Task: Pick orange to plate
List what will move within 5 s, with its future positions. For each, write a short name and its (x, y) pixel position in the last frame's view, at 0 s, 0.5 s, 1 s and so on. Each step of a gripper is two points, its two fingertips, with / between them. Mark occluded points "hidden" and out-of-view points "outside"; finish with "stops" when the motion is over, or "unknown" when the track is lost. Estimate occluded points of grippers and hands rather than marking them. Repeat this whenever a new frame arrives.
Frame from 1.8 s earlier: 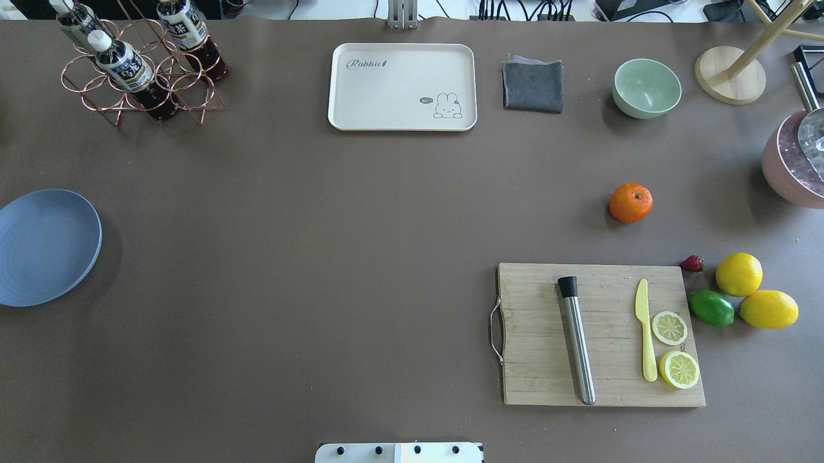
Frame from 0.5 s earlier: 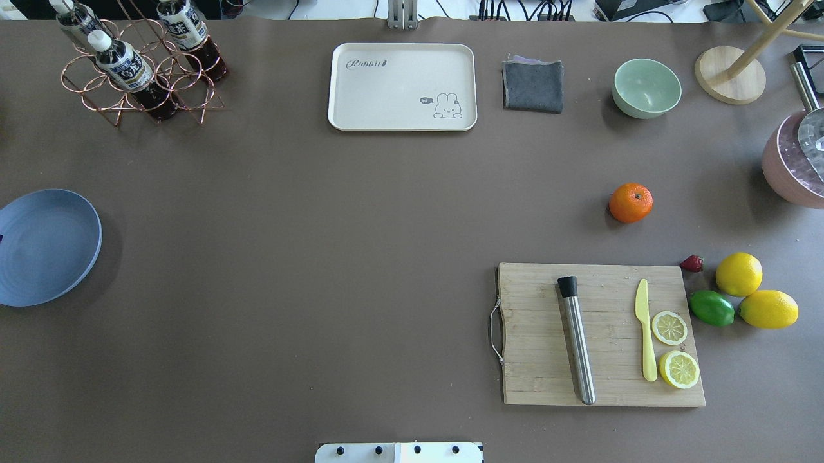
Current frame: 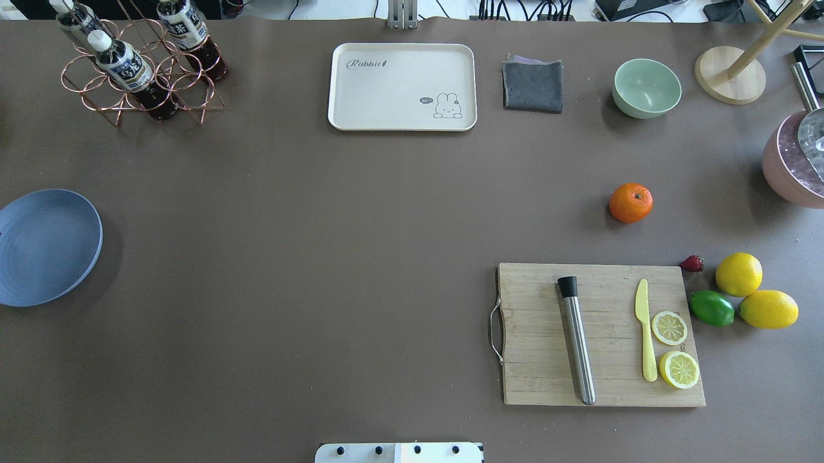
blue plate: (37, 247) (72, 230) (162, 206) (289, 216) (344, 244) (384, 265) (396, 273) stops
orange: (631, 203) (631, 203) (631, 203) (631, 203) (631, 203) (631, 203) (629, 203) (625, 201) (582, 185) (491, 220) (427, 257)
robot's left gripper: outside (9, 223)/(11, 224) (99, 203)/(101, 203) (228, 226)/(230, 226) (301, 262)/(303, 261) (326, 279)/(328, 278) (336, 286)/(339, 285) (317, 289)/(354, 276) (295, 257)/(338, 239) (199, 201)/(242, 188) (153, 179)/(197, 169)
robot's right gripper: outside outside (795, 208)/outside (705, 199)/(745, 185) (634, 206)/(674, 190) (617, 204)/(655, 188) (613, 205)/(651, 189) (613, 204)/(643, 192) (566, 183)/(597, 174) (473, 209)/(508, 206) (400, 260)/(439, 256)

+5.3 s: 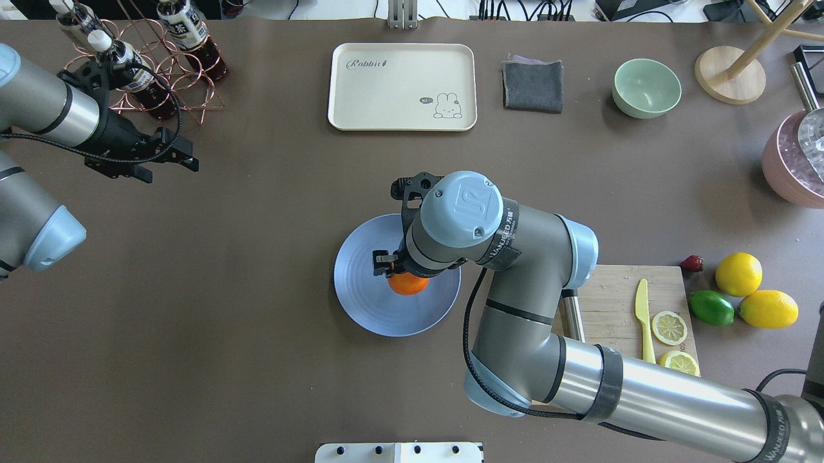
robot's left gripper: (151, 178)/(194, 167) (151, 178)/(194, 167) (152, 177)/(194, 167) (138, 174)/(181, 165) outside/(15, 137) outside outside outside outside stops
robot's right gripper: (387, 272)/(426, 268) (379, 275)/(417, 271) (380, 277)/(417, 273) (391, 249)/(440, 246) (542, 170)/(590, 170) (743, 157)/(789, 152) outside outside outside outside outside

